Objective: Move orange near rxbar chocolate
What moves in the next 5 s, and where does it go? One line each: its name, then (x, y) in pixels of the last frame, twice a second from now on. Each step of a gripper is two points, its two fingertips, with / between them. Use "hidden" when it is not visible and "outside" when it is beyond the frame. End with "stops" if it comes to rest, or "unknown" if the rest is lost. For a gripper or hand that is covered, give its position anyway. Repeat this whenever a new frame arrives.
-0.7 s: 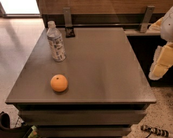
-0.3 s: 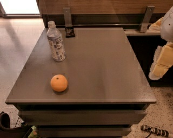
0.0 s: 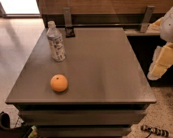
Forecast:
orange: (59, 83) (59, 83) (59, 83) (59, 83) (59, 83) (59, 83) (58, 84) (57, 84) (60, 77) (70, 62) (84, 40)
robot gripper with yellow padded fingers: (151, 78)/(148, 28) (131, 82)/(130, 35) (109, 88)/(109, 43) (84, 96)/(88, 50) (60, 103)/(66, 57) (50, 104)/(56, 64) (46, 95)/(50, 73) (45, 93)/(48, 76) (49, 85)/(52, 70) (59, 68)/(61, 55) (72, 44)/(75, 32)

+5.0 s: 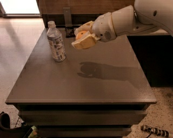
orange: (84, 40) (90, 32) (91, 22) (90, 14) (87, 18) (84, 28) (81, 38) (81, 33) (80, 32) stops
robot gripper with yellow padded fingers: (72, 44)/(75, 32) (80, 34)/(82, 26) (82, 22)/(85, 16) (80, 13)/(85, 7) (77, 17)/(83, 11) (75, 27)/(81, 21) (72, 37)/(78, 32) (72, 32)/(79, 26) (71, 31)/(77, 25) stops

